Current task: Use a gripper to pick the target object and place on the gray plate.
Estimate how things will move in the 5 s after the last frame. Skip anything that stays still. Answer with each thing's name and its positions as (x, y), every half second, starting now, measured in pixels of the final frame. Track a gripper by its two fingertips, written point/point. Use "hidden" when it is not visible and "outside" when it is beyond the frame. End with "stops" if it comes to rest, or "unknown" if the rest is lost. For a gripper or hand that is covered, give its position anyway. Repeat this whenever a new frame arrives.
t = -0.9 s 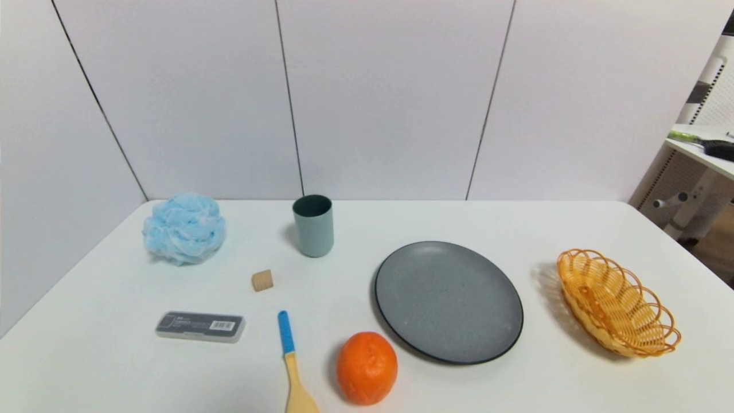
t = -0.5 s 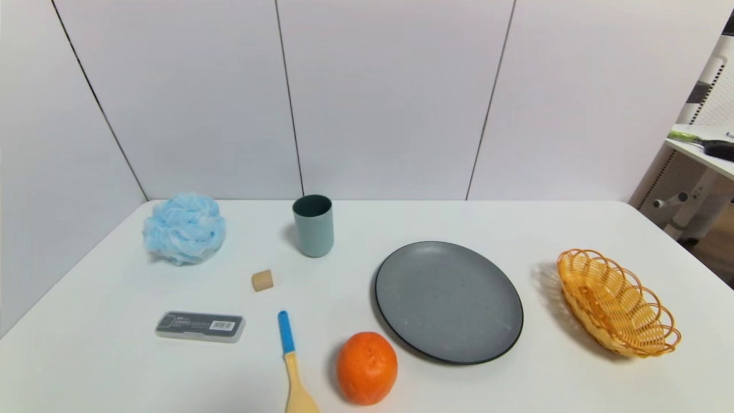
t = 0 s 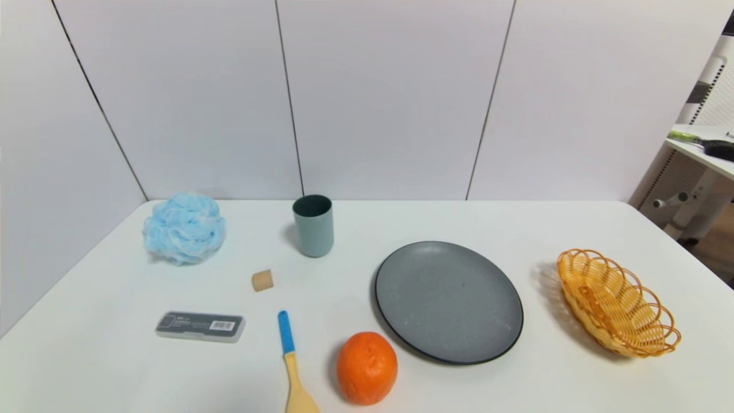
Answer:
light blue bath pouf: (185, 228) (185, 228) (185, 228) (185, 228) (185, 228) (183, 229) (182, 231) (181, 231) (175, 219) (201, 193) (306, 177)
robot's left gripper: outside outside outside (8, 68)/(93, 71) (120, 135)/(178, 137) (150, 202)/(200, 203) (164, 222)/(210, 223) (172, 236)/(216, 236) (181, 232)/(204, 234) (172, 181)/(192, 186) (288, 152)/(305, 165)

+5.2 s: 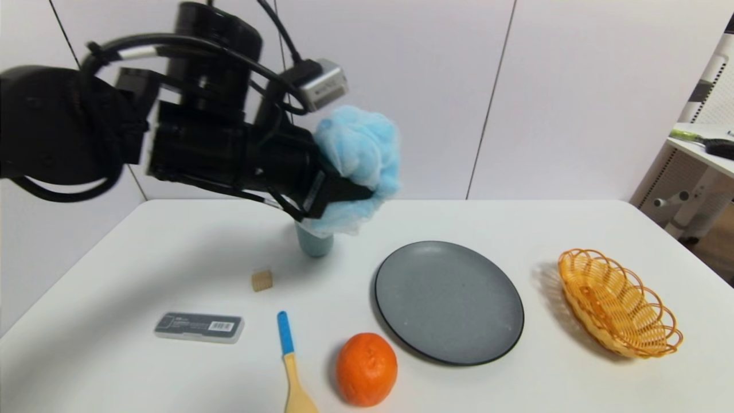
light blue bath pouf: (347, 171) (441, 242) (462, 273) (471, 279) (477, 285) stops
robot's left gripper: (352, 172)/(369, 189) (450, 238)/(466, 258) (453, 252)/(481, 287) (451, 233)/(489, 274) (437, 195)/(484, 236) (257, 89)/(314, 118) (14, 185)/(98, 221) outside/(28, 386) outside outside outside

